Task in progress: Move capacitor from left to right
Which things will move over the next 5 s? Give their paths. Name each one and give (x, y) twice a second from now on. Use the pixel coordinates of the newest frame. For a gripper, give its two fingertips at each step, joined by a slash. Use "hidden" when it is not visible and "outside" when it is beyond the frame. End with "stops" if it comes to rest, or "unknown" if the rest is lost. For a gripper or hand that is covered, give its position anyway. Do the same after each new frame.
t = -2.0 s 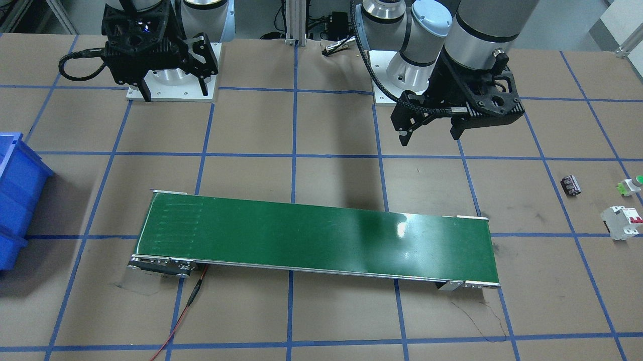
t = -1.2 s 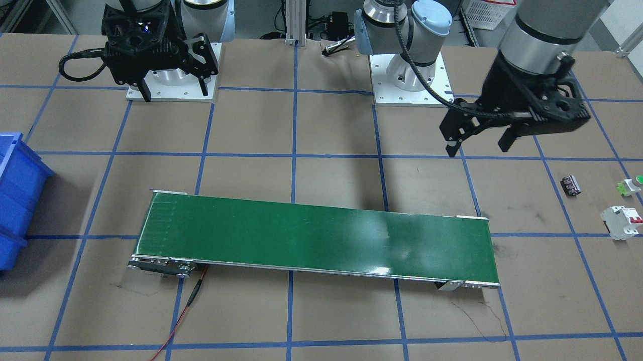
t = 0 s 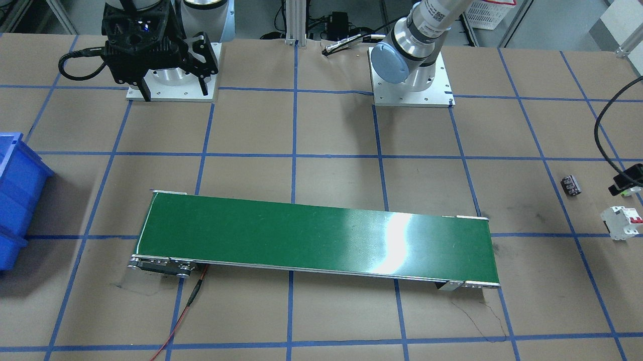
small black capacitor: (571, 186) (571, 186) (571, 186) (571, 186) (571, 186) (572, 186) (578, 189) (559, 204) (521, 226) (484, 249) (472, 253)
robot's left gripper: outside/(612, 190) (608, 199)/(579, 203) (596, 196)/(569, 199) (587, 193)/(560, 194) (579, 186)/(562, 186) (569, 183)/(558, 183) (579, 177)/(568, 176) (553, 199)/(540, 199) (490, 214)/(477, 214) (486, 244)/(472, 243) (477, 252)/(463, 250)

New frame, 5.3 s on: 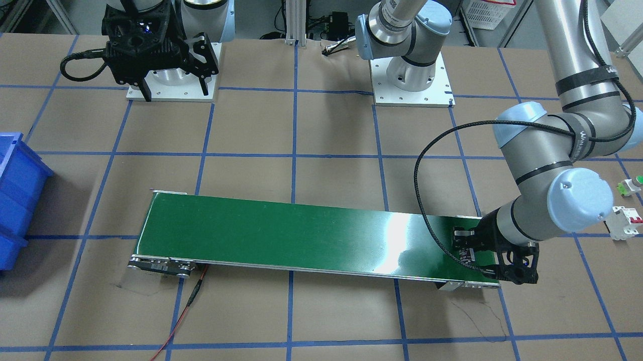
small black capacitor: (466, 254) (450, 253) (433, 252) (415, 251) (394, 249) (373, 248) (354, 246) (335, 245) (316, 243) (296, 242) (276, 240)
robot's left gripper: (469, 248)/(455, 246) (458, 245)/(445, 244) (459, 245)/(424, 240) (459, 190)/(417, 187) (462, 140)/(416, 139) (467, 132)/(419, 130) stops
robot's right gripper: (205, 92)/(153, 99) (207, 98)/(155, 105) (208, 108)/(157, 114) (214, 150)/(166, 156) (220, 195)/(177, 200) (218, 209)/(175, 214) (224, 216)/(181, 222) (222, 218)/(179, 224) (220, 228)/(180, 234) (211, 235)/(172, 242) (213, 237)/(175, 245)

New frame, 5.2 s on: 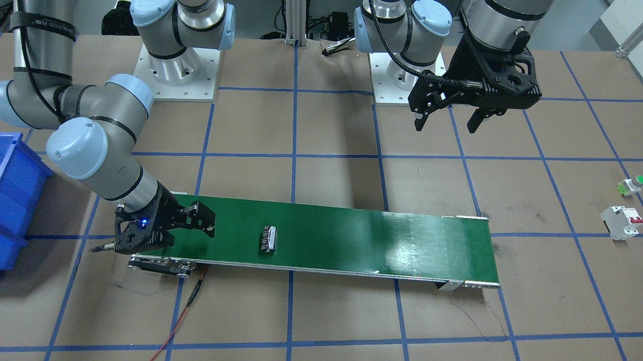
small black capacitor: (268, 240) (249, 239) (229, 238) (209, 237) (178, 236) (140, 236) hidden hidden hidden hidden hidden
robot's right gripper: (215, 236)/(177, 244) (218, 238)/(182, 243) (229, 237)/(194, 242) (226, 239)/(192, 242) (205, 238)/(188, 239) (137, 238)/(118, 241) (9, 223)/outside outside outside outside outside

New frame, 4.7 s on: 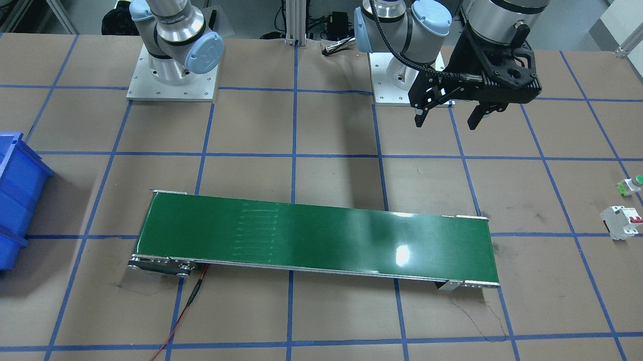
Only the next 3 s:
robot's right gripper: outside (36, 152)/outside (186, 129)/(131, 136) (225, 121)/(172, 125) (224, 121)/(171, 124) stops

